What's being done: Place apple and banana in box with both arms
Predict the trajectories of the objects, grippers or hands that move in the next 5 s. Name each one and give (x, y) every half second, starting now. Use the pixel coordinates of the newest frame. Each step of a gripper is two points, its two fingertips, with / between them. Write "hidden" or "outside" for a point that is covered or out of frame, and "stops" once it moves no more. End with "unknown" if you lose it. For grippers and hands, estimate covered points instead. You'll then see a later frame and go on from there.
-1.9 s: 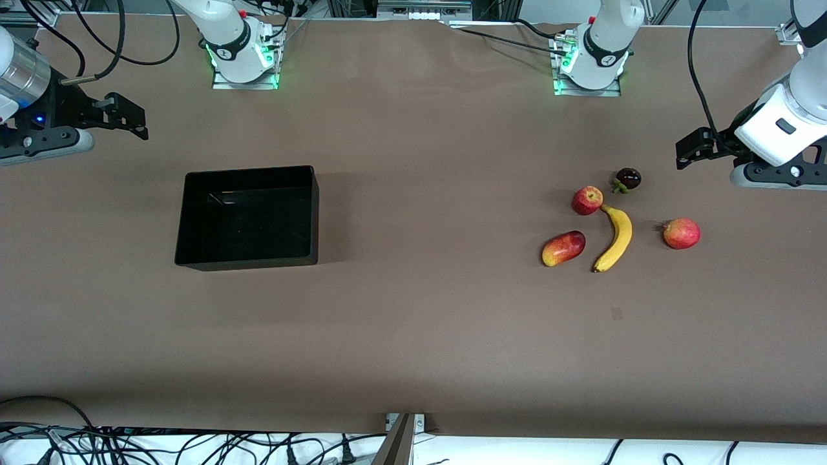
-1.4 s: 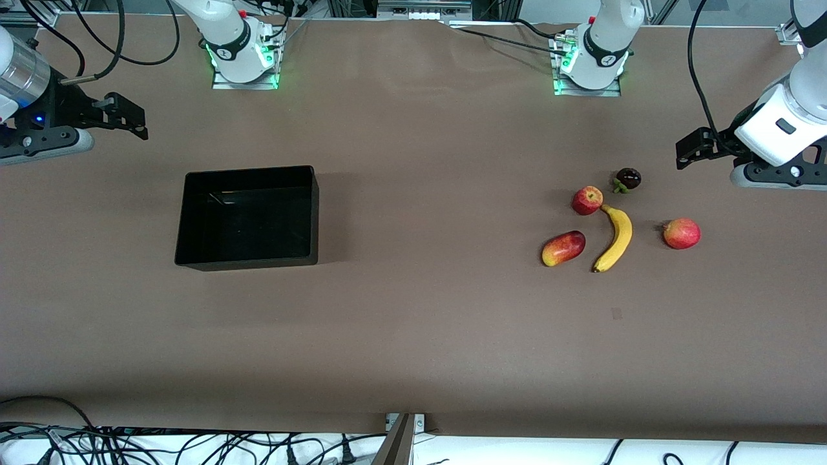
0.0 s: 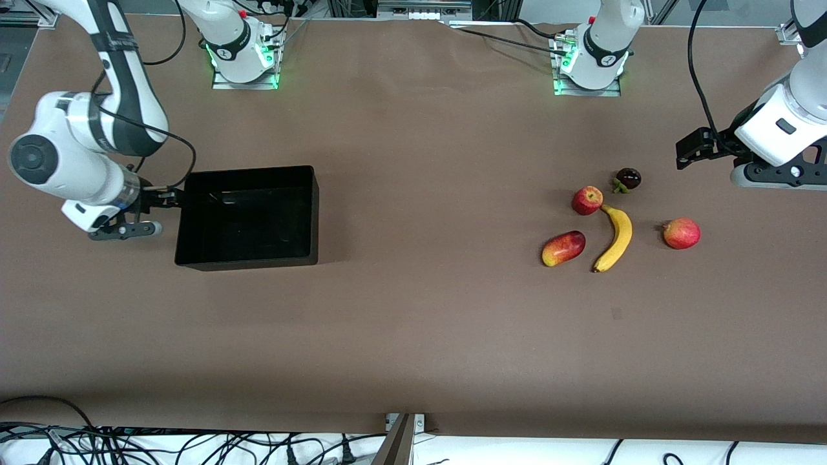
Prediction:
black box: (248, 217) (251, 219) (254, 221) (262, 223) (360, 221) (444, 220) (466, 223) stops
robot's left gripper: (679, 165)/(732, 167) (679, 165)/(732, 167) (679, 165)/(732, 167) (679, 165)/(732, 167) (676, 165)/(729, 167) (637, 161)/(683, 166) (609, 189)/(650, 194) (582, 195)/(617, 200) (573, 197)/(606, 203) (574, 199)/(598, 203) (584, 198)/(613, 203)
robot's right gripper: (149, 209)/(186, 206) (169, 211)/(198, 209) (181, 212)/(187, 211) (195, 217)/(197, 217) (290, 209)/(292, 209) (379, 211)/(381, 211) (400, 214)/(402, 214) (401, 216)/(403, 216) (382, 227)/(405, 227) (294, 230)/(337, 233) (198, 197)/(246, 197)

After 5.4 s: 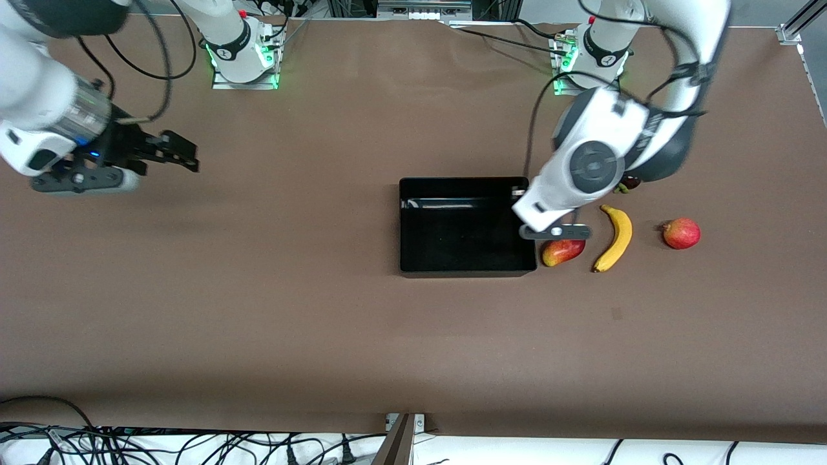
yellow banana: (618, 238) (618, 238) (618, 238) (618, 238) (618, 238) (622, 238) (625, 239) (598, 234) (531, 223) (458, 219) (450, 225)
robot's left gripper: (523, 200)/(552, 200) (482, 209)/(508, 206) (478, 214)/(509, 210) (514, 222)/(551, 215) (609, 235)/(649, 240) (607, 245)/(639, 260) (619, 247)/(631, 253) (629, 245)/(642, 251) (534, 233)/(548, 238) (453, 223)/(466, 225) (447, 226)/(462, 228)
robot's right gripper: (148, 171)/(196, 168) (122, 149)/(171, 144) (111, 150)/(160, 144) (100, 152)/(153, 147) (98, 153)/(151, 147) stops

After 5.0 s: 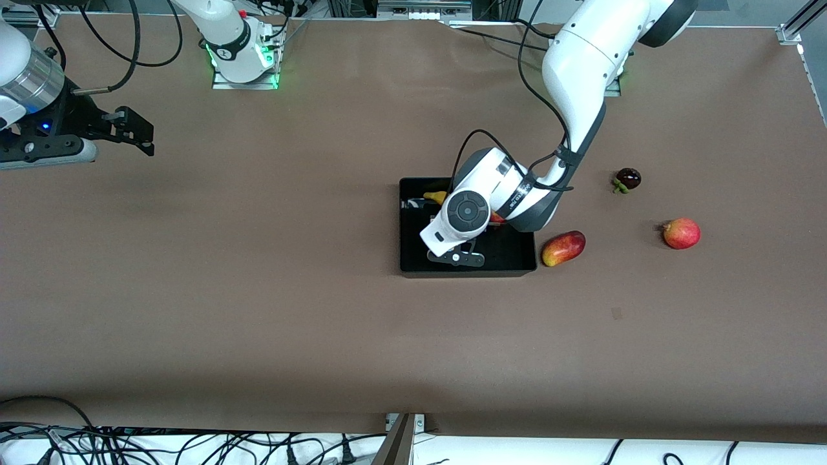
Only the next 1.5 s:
robot's left gripper: (448, 226)/(461, 228) (459, 236)/(496, 237) (561, 201)/(608, 201) (661, 169)/(714, 172)

